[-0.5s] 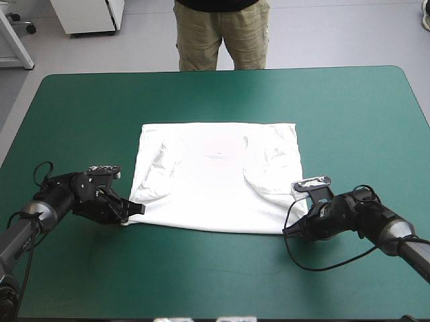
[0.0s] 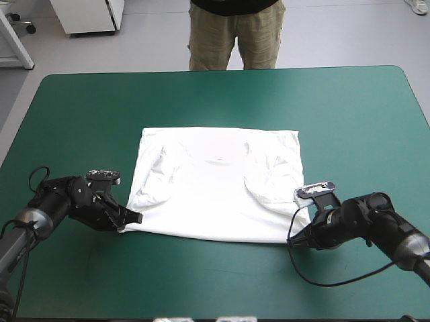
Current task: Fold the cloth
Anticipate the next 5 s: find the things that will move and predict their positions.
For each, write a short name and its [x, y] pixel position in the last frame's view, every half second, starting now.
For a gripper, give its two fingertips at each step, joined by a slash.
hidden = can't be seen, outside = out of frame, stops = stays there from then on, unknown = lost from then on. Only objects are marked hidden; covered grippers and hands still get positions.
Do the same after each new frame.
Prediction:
white cloth: [218, 184] [219, 180] [219, 176] [220, 173] stops
left gripper: [125, 228]/[122, 230] [126, 196]/[124, 198] [128, 164]/[125, 166] [139, 155]/[134, 158] [149, 141]/[141, 147] [161, 116]/[150, 127] [206, 153]/[202, 155] [215, 165]/[213, 168] [218, 166]/[216, 170] stops
right gripper: [302, 241]/[304, 243] [304, 207]/[306, 210] [306, 174]/[308, 177] [302, 156]/[306, 162] [306, 136]/[312, 146] [343, 118]/[350, 134] [363, 148]/[368, 161] [330, 153]/[332, 166] [304, 159]/[304, 169] [297, 164]/[296, 170] [297, 166]/[296, 170]

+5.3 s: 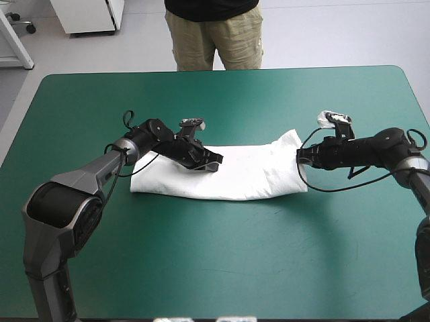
white cloth: [220, 170] [211, 168] [192, 168] [180, 168] [172, 171] [171, 172] [172, 172] [172, 172] [172, 172] [261, 176] [358, 181]
left gripper: [218, 166]/[216, 170] [215, 164]/[213, 167] [154, 134]/[150, 136] [126, 136]/[124, 139] [122, 136]/[119, 139] [120, 135]/[117, 138] [119, 135]/[116, 139] [118, 136]/[116, 139] [118, 137]/[115, 140] [117, 139]/[114, 143] [116, 142]/[114, 146]
right gripper: [297, 159]/[298, 162] [268, 146]/[269, 149] [219, 139]/[221, 142] [158, 152]/[160, 154] [136, 171]/[138, 174] [146, 149]/[155, 156] [164, 153]/[171, 160] [184, 161]/[188, 166] [203, 169]/[204, 173] [296, 177]/[296, 181] [394, 185]/[395, 189]

